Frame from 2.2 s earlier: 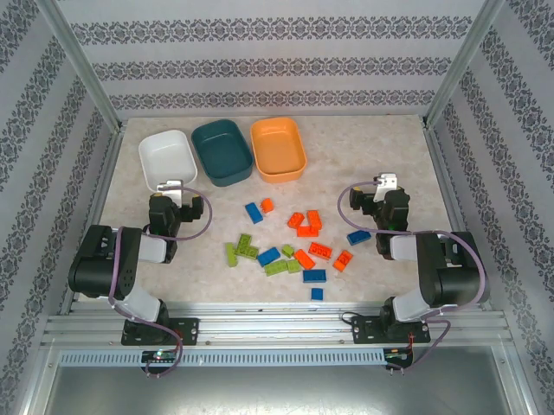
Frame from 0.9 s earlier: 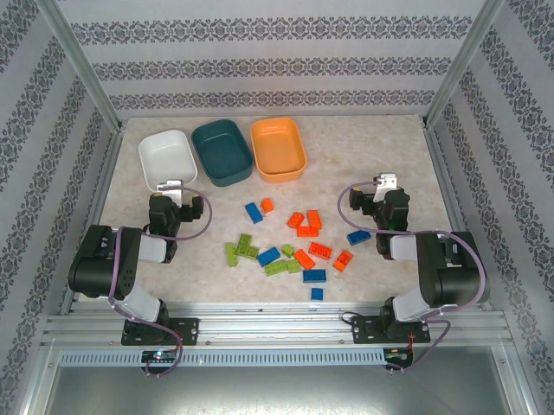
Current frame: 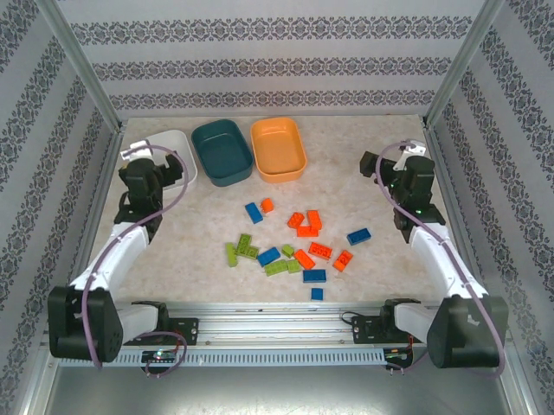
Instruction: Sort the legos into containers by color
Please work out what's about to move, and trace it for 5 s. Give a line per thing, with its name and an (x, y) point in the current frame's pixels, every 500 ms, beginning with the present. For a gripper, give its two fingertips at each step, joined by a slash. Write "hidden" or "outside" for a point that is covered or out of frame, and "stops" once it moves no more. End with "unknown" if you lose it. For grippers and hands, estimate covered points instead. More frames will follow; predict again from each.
long blue lego brick: (358, 236) (358, 236) (358, 236) (358, 236) (356, 235) (356, 235) (352, 226) (323, 186) (296, 163) (284, 163) (282, 165)
robot's left gripper: (136, 165)/(168, 155) (174, 201)/(202, 196) (190, 219)/(215, 216) (189, 219)/(214, 216) (188, 219)/(214, 217) (190, 220)/(215, 218) (189, 220)/(215, 218) (190, 220)/(217, 219) (189, 220)/(216, 219) (175, 186)/(205, 182) (179, 176)/(207, 170)
robot's right gripper: (369, 154)/(398, 163) (343, 212)/(372, 222) (356, 232)/(380, 248) (350, 235)/(371, 249) (346, 232)/(365, 245) (347, 229)/(360, 238) (349, 229)/(356, 233) (319, 174)/(327, 179) (284, 158)/(291, 160) (280, 160)/(287, 163) (277, 160)/(286, 163)

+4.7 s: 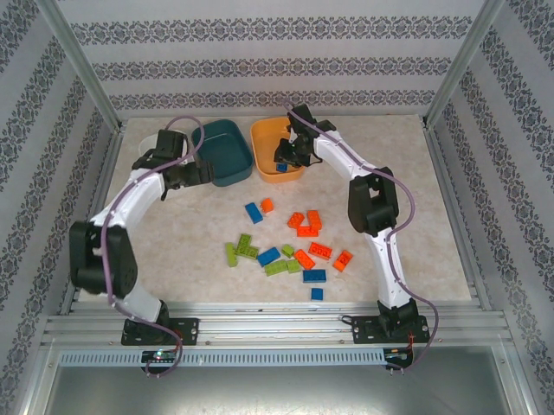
robot's left gripper: (177, 179)/(206, 174) (182, 173)/(209, 167) (192, 161)/(222, 159) (266, 212)/(292, 227) (283, 223)/(306, 237) (287, 214)/(306, 225) (282, 219)/(299, 227) (286, 221)/(296, 224) (283, 215)/(291, 217) (236, 175)/(245, 176) (222, 172)/(231, 172)
robot's right gripper: (279, 161)/(285, 163) (276, 159)/(289, 163) (295, 157)/(312, 162) (350, 222)/(368, 233) (349, 254)/(366, 265) (347, 251)/(364, 262) (345, 250)/(362, 261) (342, 252)/(359, 262) (340, 253)/(357, 263) (335, 249)/(353, 259) (330, 248)/(349, 256)

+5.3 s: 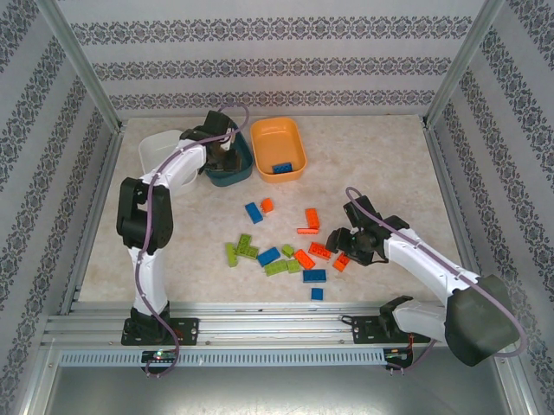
long orange lego brick: (343, 260) (343, 261) (344, 262) (348, 260) hidden hidden hidden (208, 156) stops
robot's left gripper: (225, 167)/(233, 167) (222, 165)/(236, 165) (218, 158)/(234, 157) (207, 174)/(226, 173) (196, 196)/(216, 196) (176, 206)/(197, 205) (172, 214)/(193, 212) (171, 215)/(192, 213) (174, 216)/(195, 215) stops
robot's right gripper: (331, 248)/(350, 256) (333, 252)/(352, 260) (337, 260)/(355, 268) (344, 263)/(353, 266) (320, 207)/(327, 210) (256, 155)/(262, 157) (219, 128)/(233, 134) (242, 156)/(260, 160) (261, 193)/(274, 192) (264, 202)/(275, 200) (264, 203)/(271, 202)

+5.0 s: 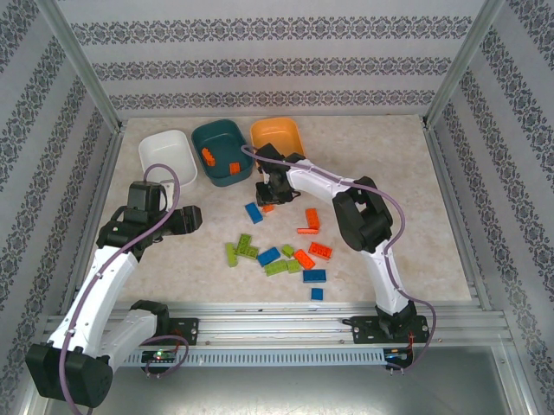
small orange lego brick: (267, 206) (269, 204) (239, 160) (232, 156) stops
long green lego brick: (231, 254) (231, 254) (231, 254) (231, 254) (231, 254) (231, 254) (230, 254) (218, 245) (193, 222) (175, 198) (170, 174)
small green lego brick: (287, 250) (287, 250) (287, 250) (287, 250) (287, 250) (287, 250) (287, 250) (287, 251) (287, 250) (285, 245) (282, 234)
robot's left gripper: (175, 217)/(197, 215) (175, 216)/(197, 215) (176, 217)/(198, 215) (186, 228)/(207, 223) (210, 247)/(229, 244) (219, 251)/(237, 248) (223, 255)/(237, 253) (225, 253)/(231, 252) (200, 222)/(206, 220) (174, 203)/(180, 200) (165, 173)/(171, 170)
robot's right gripper: (264, 203)/(271, 202) (268, 201)/(273, 201) (242, 160)/(246, 162) (221, 128)/(233, 134) (266, 166)/(282, 169) (284, 219)/(301, 220) (287, 237)/(304, 236) (283, 250)/(298, 246) (283, 253)/(295, 248) (283, 249)/(289, 247) (281, 233)/(286, 232)

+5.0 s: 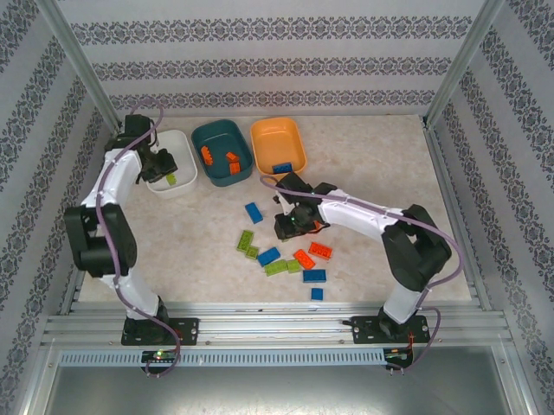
long green lego brick: (169, 175) (182, 168) stops
small green lego brick: (283, 235) (272, 220) (220, 180) (183, 164) (176, 168) (172, 173) stops
robot's left gripper: (165, 173)/(171, 170) (165, 167)/(175, 162) (151, 161)/(168, 148) (153, 196)/(171, 181) (154, 199)/(173, 185) (186, 215)/(208, 208) (206, 233)/(230, 231) stops
robot's right gripper: (281, 234)/(287, 233) (271, 218)/(275, 218) (222, 181)/(226, 182) (180, 154)/(188, 157) (186, 159)/(201, 163) (275, 215)/(296, 215) (314, 284)/(338, 282) (307, 288)/(327, 288) (314, 292)/(325, 292) (310, 274)/(319, 274) (295, 167)/(302, 169)

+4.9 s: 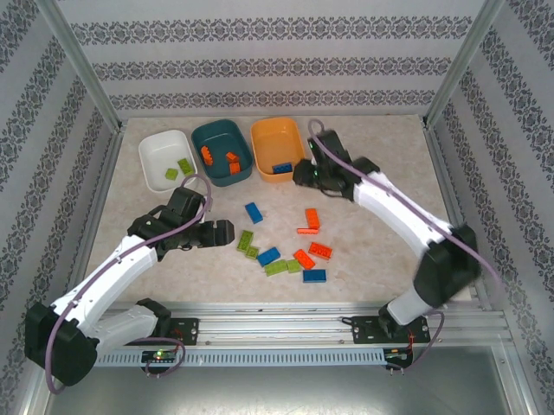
long blue lego brick: (282, 168) (277, 160) (275, 156) stops
long blue lego brick: (314, 276) (314, 276) (314, 276) (314, 276) (314, 276) (314, 276) hidden hidden hidden (262, 161) (263, 162)
robot's left gripper: (205, 236)/(230, 234) (206, 238)/(231, 236) (209, 238)/(235, 235) (218, 234)/(243, 232) (216, 235)/(241, 233) (216, 237)/(240, 234) (215, 236)/(240, 234) (216, 237)/(241, 234) (219, 231)/(245, 228) (223, 227)/(250, 225) (261, 218)/(287, 222)
robot's right gripper: (298, 175)/(306, 177) (274, 142)/(287, 145) (287, 166)/(305, 168) (310, 259)/(335, 258) (304, 275)/(333, 273) (303, 277)/(325, 275) (304, 269)/(324, 268) (303, 183)/(323, 186) (268, 144)/(285, 145) (265, 147)/(287, 149) (325, 186)/(349, 194)

